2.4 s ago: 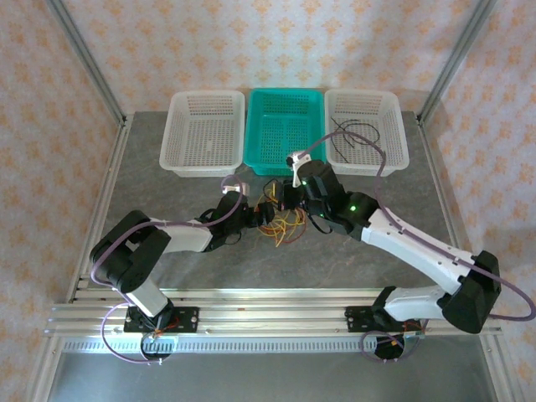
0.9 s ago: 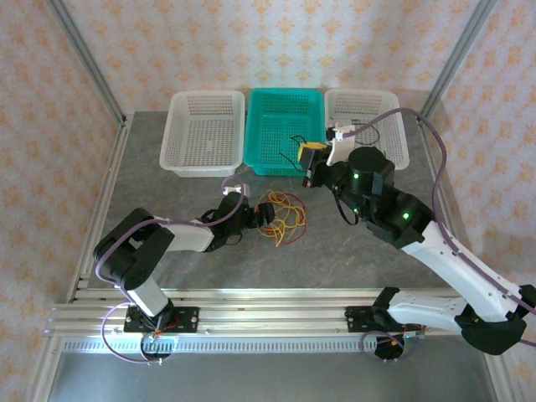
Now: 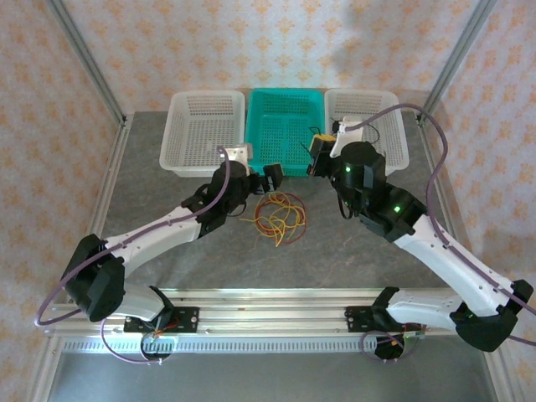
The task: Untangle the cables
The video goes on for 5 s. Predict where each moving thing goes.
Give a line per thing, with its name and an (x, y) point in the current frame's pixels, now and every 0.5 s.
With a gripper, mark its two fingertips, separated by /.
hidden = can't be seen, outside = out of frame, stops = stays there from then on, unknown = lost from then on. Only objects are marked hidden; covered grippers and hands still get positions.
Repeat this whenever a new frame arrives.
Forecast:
black cable: (315, 143) (340, 126) (362, 106) (371, 105) (373, 120) (370, 131) (365, 137) (360, 142) stops
robot's left gripper: (249, 167)/(277, 166) (269, 158)/(298, 159) (291, 139)/(320, 140) (306, 130)/(335, 133) (312, 124)/(341, 127) (307, 119)/(336, 122) (307, 131)/(335, 134) (299, 137)/(328, 143) (269, 165)/(298, 168) (239, 187)/(268, 184) (232, 206)/(260, 203)
robot's right gripper: (318, 137)/(318, 137) (342, 123)/(342, 123) (368, 97)/(368, 97) (377, 84)/(377, 84) (375, 88)/(375, 88) (364, 98)/(366, 99) (357, 101)/(369, 110) (362, 117)/(375, 126) (337, 138)/(351, 145) (307, 182)/(321, 187) (298, 197)/(311, 201)

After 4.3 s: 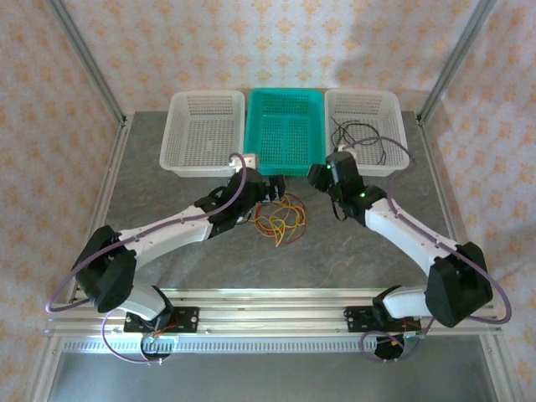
short yellow cable: (268, 209) (268, 209) (268, 209) (268, 209) (268, 209) (268, 206) (267, 202) (267, 200) (270, 199) (271, 199) (265, 181)
medium yellow cable: (285, 214) (285, 214) (285, 214) (285, 214) (285, 214) (286, 209) (287, 205) (288, 203) (291, 200) (297, 196) (314, 166)
long yellow cable: (281, 224) (281, 224) (281, 224) (281, 224) (281, 224) (281, 223) (282, 223) (282, 221) (282, 218) (283, 216) (289, 197)
red cable: (281, 218) (281, 218) (281, 218) (281, 218) (281, 218) (282, 217) (284, 215) (285, 214) (288, 214) (290, 213) (293, 198)
robot's left gripper: (249, 180)/(278, 178) (231, 200)/(260, 196) (238, 211)/(266, 208) (244, 212)/(271, 211) (251, 214)/(277, 213) (249, 212)/(275, 209) (253, 209)/(279, 206) (252, 211)/(279, 208) (246, 213)/(273, 209) (242, 215)/(269, 210) (240, 217)/(267, 212)
robot's right gripper: (315, 170)/(330, 175) (300, 192)/(313, 196) (302, 209)/(313, 212) (304, 211)/(313, 214) (300, 212)/(306, 213) (301, 206)/(302, 206) (300, 200)/(300, 200) (298, 197)/(298, 197) (306, 194)/(306, 194) (321, 189)/(321, 189) (348, 164)/(348, 164)

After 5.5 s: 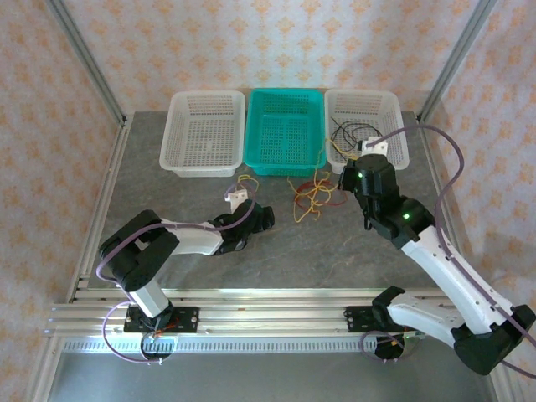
short yellow cable: (247, 188) (244, 192) (244, 192) (244, 192) (243, 191) (240, 189) (231, 185) hidden hidden (273, 128) (290, 118)
medium yellow cable: (328, 163) (332, 163) (302, 178) (304, 190) (306, 201) stops
long yellow cable: (308, 200) (315, 201) (292, 218) (293, 222) stops
red cable: (318, 193) (321, 199) (313, 201) (310, 201) (304, 202) stops
robot's left gripper: (240, 218)/(266, 213) (228, 217)/(255, 212) (215, 205)/(240, 200) (229, 202)/(254, 202) (246, 200)/(269, 208) (250, 207)/(261, 212) (249, 201)/(249, 201) (247, 191)/(247, 191) (268, 155)/(268, 155) (281, 129)/(281, 129) (300, 121)/(300, 121)
robot's right gripper: (355, 160)/(355, 160) (356, 161)/(356, 161) (330, 177)/(330, 177) (337, 194)/(337, 194) (337, 200)/(347, 205) (338, 200)/(349, 205) (341, 195)/(351, 199) (337, 177)/(350, 181) (326, 151)/(346, 158) (321, 132)/(347, 144) (323, 128)/(346, 141)

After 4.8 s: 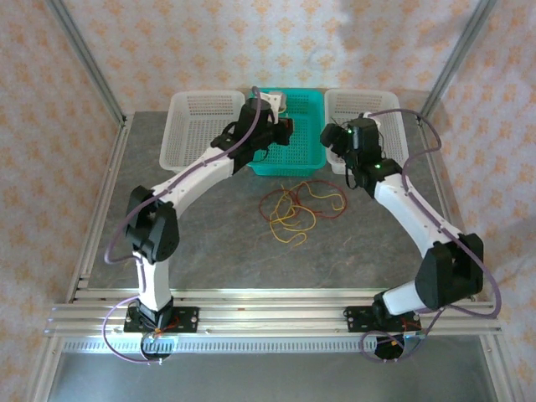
short yellow cable: (282, 120) (293, 122) (290, 135) (289, 145) stops
robot's left gripper: (290, 122)/(290, 122) (305, 122)/(305, 122) (299, 134)/(299, 134) (294, 134)/(297, 134) (286, 127)/(304, 127) (272, 158)/(292, 161) (265, 196)/(284, 200) (273, 204)/(291, 207) (273, 204)/(291, 206) (263, 197)/(282, 198) (258, 194)/(278, 194)
robot's right gripper: (330, 131)/(353, 145) (324, 128)/(347, 140) (320, 134)/(342, 145) (317, 136)/(339, 148) (323, 140)/(346, 151) (319, 174)/(337, 182) (338, 198)/(353, 204) (340, 205)/(350, 209) (336, 201)/(343, 203) (339, 200)/(339, 200) (349, 195)/(349, 195)

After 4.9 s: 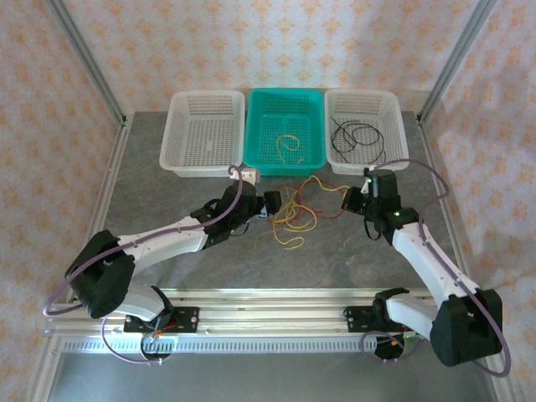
medium yellow cable: (313, 193) (317, 185) (320, 177) (321, 174) (322, 176) (324, 178) (327, 179) (321, 180) (315, 174) (309, 165) (307, 154)
long yellow cable: (292, 224) (294, 224) (295, 224) (297, 223) (299, 225) (301, 225) (307, 222) stops
red cable: (307, 203) (311, 203) (315, 203) stops
robot's left gripper: (257, 194)/(277, 194) (255, 194)/(281, 195) (272, 196)/(294, 200) (282, 201)/(301, 205) (297, 207)/(313, 212) (300, 207)/(315, 211) (295, 210)/(312, 214) (301, 214)/(316, 217) (307, 213)/(322, 216) (304, 211)/(320, 215) (278, 202)/(299, 208)
robot's right gripper: (349, 195)/(349, 195) (353, 186)/(353, 186) (355, 184)/(355, 184) (355, 182)/(355, 182) (351, 193)/(351, 193) (345, 195)/(345, 195) (360, 194)/(360, 194) (352, 198)/(352, 198) (338, 199)/(338, 199) (331, 196)/(331, 196) (344, 177)/(344, 177)

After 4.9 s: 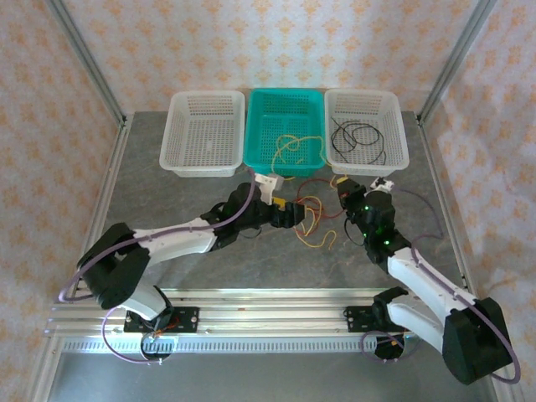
medium yellow cable: (305, 157) (317, 138) (308, 119) (288, 109) (281, 115) (283, 128) stops
long yellow cable: (312, 224) (308, 224) (307, 224) (307, 224) (307, 224) (307, 224) (307, 224) (307, 224) (307, 224) (307, 224) (306, 213)
robot's left gripper: (286, 202)/(305, 208) (250, 187)/(275, 190) (234, 163)/(259, 158) (229, 145)/(254, 138) (233, 144)/(257, 137) (234, 154)/(258, 148) (253, 181)/(278, 180) (267, 204)/(291, 205) (275, 216)/(298, 217) (271, 217)/(295, 216) (264, 211)/(288, 209)
robot's right gripper: (341, 180)/(341, 180) (352, 164)/(352, 164) (342, 135)/(342, 135) (315, 122)/(315, 122) (307, 131)/(307, 131) (304, 128)/(307, 134) (311, 141)/(317, 145) (318, 193)/(325, 195) (313, 214)/(323, 218) (309, 217)/(313, 218) (310, 207)/(310, 207)

